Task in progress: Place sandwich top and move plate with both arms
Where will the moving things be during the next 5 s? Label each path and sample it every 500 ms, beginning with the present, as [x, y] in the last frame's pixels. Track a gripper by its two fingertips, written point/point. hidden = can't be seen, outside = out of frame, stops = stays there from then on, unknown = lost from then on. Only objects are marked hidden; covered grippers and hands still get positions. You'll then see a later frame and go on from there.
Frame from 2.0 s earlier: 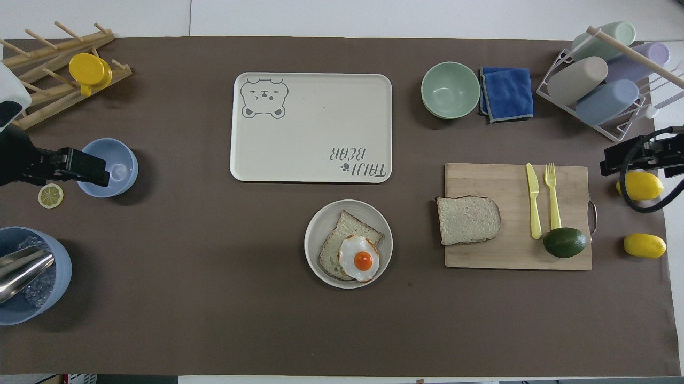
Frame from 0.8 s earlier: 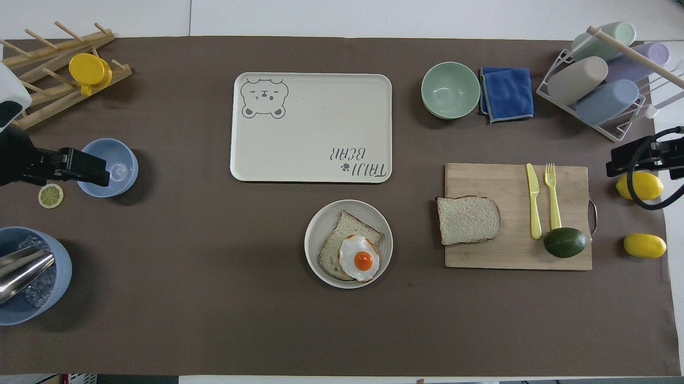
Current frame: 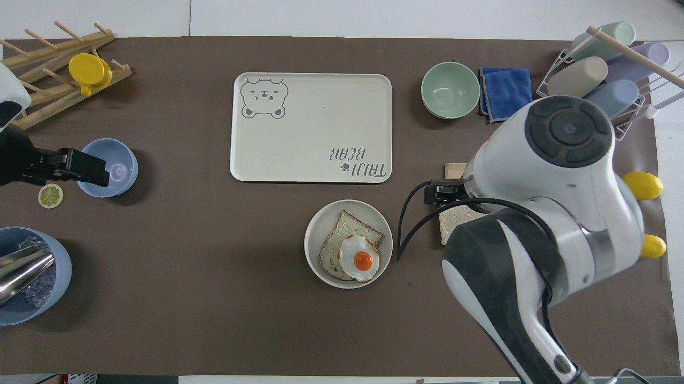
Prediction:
plain bread slice: [468, 220] hidden [468, 220] [468, 220] [468, 220] [468, 220] [468, 220] [469, 219] [424, 221] [368, 235] [356, 236]
robot's right gripper: [494, 200]/[444, 199] [467, 204]/[425, 208] [468, 212]/[429, 218] [465, 213]/[433, 218] [455, 217]/[425, 224] [457, 217]/[431, 223] [454, 218]/[435, 223] [449, 220]/[444, 221] [421, 218]/[417, 219] [360, 235]/[357, 236] [336, 238]/[333, 239]

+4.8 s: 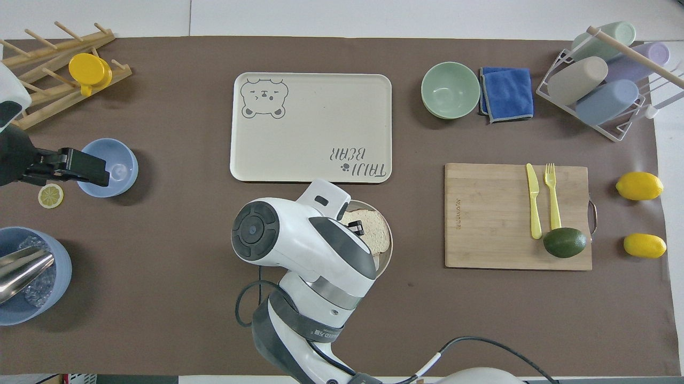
robot's left gripper: [100, 177]/[41, 177] [100, 177]/[41, 177] [100, 177]/[41, 177] [100, 177]/[41, 177] [101, 177]/[41, 178] [142, 203]/[86, 203] [240, 229]/[192, 229] [248, 230]/[201, 231] [215, 200]/[165, 204] [277, 235]/[232, 236] [322, 249]/[283, 250]
robot's right gripper: [343, 236]/[340, 237] [334, 242]/[323, 244] [380, 213]/[335, 213] [574, 169]/[518, 163] [637, 170]/[577, 165] [659, 167]/[600, 162] [662, 173]/[604, 171] [666, 178]/[607, 176] [676, 179]/[616, 177] [677, 177]/[616, 175] [670, 178]/[610, 177]

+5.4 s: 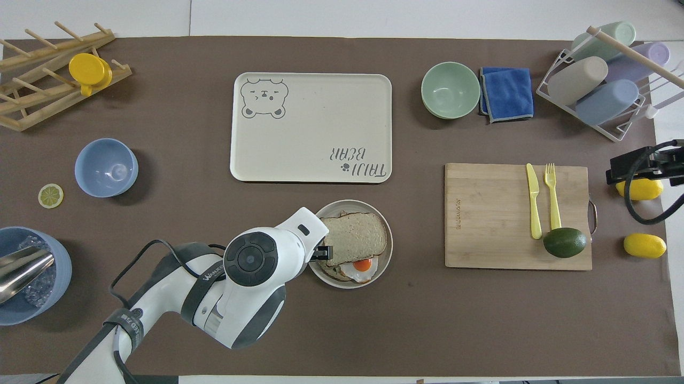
plain bread slice: [353, 238] [353, 238] [353, 238] [354, 239] [349, 227] [332, 187] [310, 132] [302, 105] [304, 104] stops
round white plate: [348, 244] [348, 244] [348, 244] [348, 245] [342, 234] [325, 195] [306, 144] [300, 115] stops
bread slice with egg topping: [349, 246] [349, 246] [349, 246] [349, 248] [342, 238] [326, 199] [306, 148] [300, 120] stops
fried egg: [359, 260] [359, 260] [359, 260] [358, 262] [353, 251] [338, 212] [319, 159] [311, 128] stops
robot's left gripper: [321, 248]/[288, 250] [316, 248]/[295, 249] [315, 246]/[299, 247] [309, 245]/[307, 245] [303, 237]/[301, 237] [280, 203]/[278, 204] [257, 154]/[255, 155] [255, 126]/[253, 127] [258, 123]/[256, 123] [264, 121]/[250, 128] [212, 104]/[172, 118]

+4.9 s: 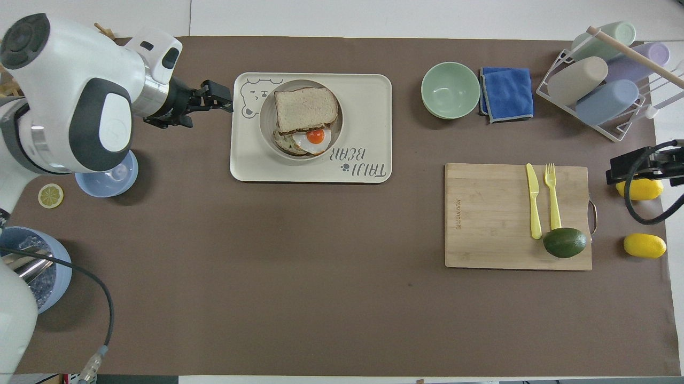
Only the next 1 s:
robot's left gripper: [228, 104]/[191, 119] [147, 126]/[96, 138] [116, 190]/[54, 196]

